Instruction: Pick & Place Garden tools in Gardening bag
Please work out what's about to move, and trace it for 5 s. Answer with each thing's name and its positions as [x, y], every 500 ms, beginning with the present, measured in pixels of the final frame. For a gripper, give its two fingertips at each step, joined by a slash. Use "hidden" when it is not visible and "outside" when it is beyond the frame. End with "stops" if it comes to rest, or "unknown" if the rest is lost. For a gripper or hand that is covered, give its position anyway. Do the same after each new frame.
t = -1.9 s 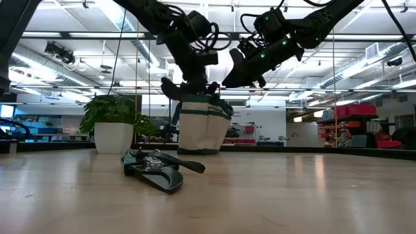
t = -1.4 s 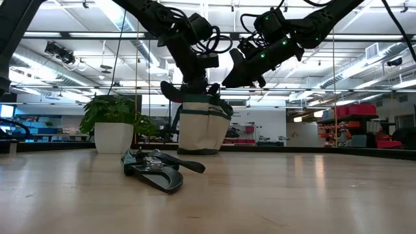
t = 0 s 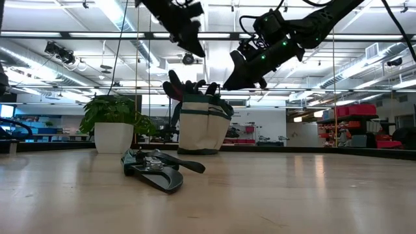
robot's left gripper: [202, 56]/[204, 56] [183, 54]/[183, 51] [175, 31]/[169, 25] [159, 45]/[149, 38] [143, 104]/[127, 104] [138, 123]/[121, 125] [138, 143]/[111, 146] [144, 159]/[104, 165] [143, 166]/[106, 172] [145, 169]/[108, 172] [142, 170]/[111, 172]

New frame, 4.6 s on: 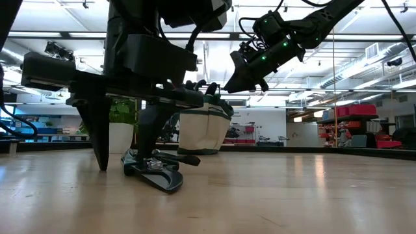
dark green pruning shears: [159, 170] [166, 168] [174, 167] [168, 144] [170, 71] [174, 17] [176, 11] [181, 19] [187, 34] [195, 47] [199, 57]
robot's left gripper: [145, 169]/[109, 172] [141, 170]/[113, 172] [132, 171]/[122, 171] [125, 152]/[115, 151] [132, 89]/[123, 86] [162, 11]/[155, 8] [170, 14]/[166, 11] [172, 24]/[170, 21] [177, 47]/[177, 46] [195, 50]/[197, 49] [204, 63]/[206, 62]
robot's right gripper: [224, 90]/[228, 92] [224, 90]/[228, 92] [224, 90]/[228, 92] [224, 90]/[228, 92] [225, 90]/[228, 92] [225, 90]/[228, 92] [225, 90]/[228, 92] [225, 91]/[228, 93] [224, 90]/[228, 93] [222, 86]/[225, 88] [218, 75]/[222, 78]

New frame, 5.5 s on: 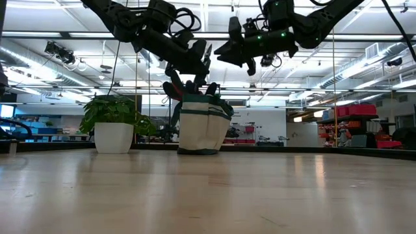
dark green pruning shears: [203, 68] [204, 66] [205, 66] [205, 66] [205, 67] [206, 69] [206, 69] [208, 74] [209, 75] [211, 76] [215, 81]
robot's left gripper: [206, 72]/[208, 71] [208, 68]/[210, 67] [209, 67]/[212, 66] [210, 68]/[212, 67] [211, 67]/[213, 66] [211, 68]/[213, 67] [211, 67]/[215, 65] [209, 68]/[214, 66] [205, 61]/[213, 56] [202, 56]/[209, 51] [202, 57]/[209, 52]
robot's right gripper: [214, 54]/[217, 59] [217, 44]/[220, 51] [216, 38]/[221, 48] [206, 42]/[212, 50] [207, 46]/[209, 49] [208, 50]/[208, 50] [208, 53]/[208, 53] [208, 55]/[208, 55] [208, 60]/[209, 60] [213, 62]/[213, 62] [214, 64]/[214, 64]

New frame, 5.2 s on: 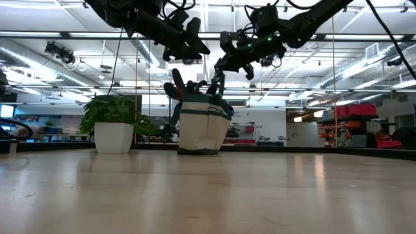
dark green pruning shears: [216, 84] [212, 98] hidden hidden hidden hidden hidden hidden hidden hidden hidden
cream and green gardening bag: [203, 124] [203, 124] [203, 124] [196, 123] [193, 122] [190, 121] stops
red and black gardening gloves: [184, 92] [184, 92] [182, 91] [175, 87] [171, 85] [168, 84] stops
robot's left gripper: [202, 57]/[209, 52] [202, 56]/[210, 52] [202, 57]/[210, 52] [202, 57]/[209, 52] [202, 57]/[209, 52] [202, 57]/[209, 52] [202, 57]/[209, 52] [202, 57]/[209, 53] [198, 58]/[205, 54] [176, 48]/[176, 39] [134, 36]/[129, 25]
robot's right gripper: [215, 67]/[215, 67] [210, 81]/[210, 81] [204, 92]/[204, 92] [200, 98]/[200, 98] [195, 94]/[195, 94] [192, 96]/[192, 96] [188, 93]/[189, 94] [185, 90]/[188, 94] [192, 75]/[196, 81] [203, 58]/[205, 65] [206, 40]/[208, 48]

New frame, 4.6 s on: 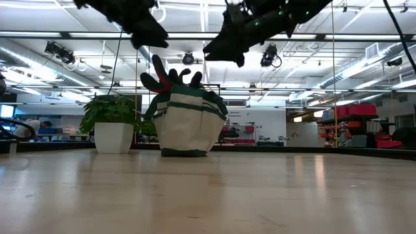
robot's left gripper: [169, 46]/[169, 36] [127, 32]/[120, 19] [116, 49]/[107, 38] [113, 79]/[103, 70] [113, 80]/[104, 70] [112, 66]/[103, 54] [112, 51]/[102, 38] [113, 52]/[104, 40] [118, 60]/[113, 49] [116, 55]/[108, 44] [116, 55]/[108, 44]
robot's right gripper: [203, 52]/[206, 60] [209, 40]/[210, 47] [258, 41]/[254, 51] [303, 73]/[295, 85] [304, 78]/[296, 89] [311, 49]/[302, 61] outside outside outside [360, 35]/[342, 47] [360, 35]/[342, 47]

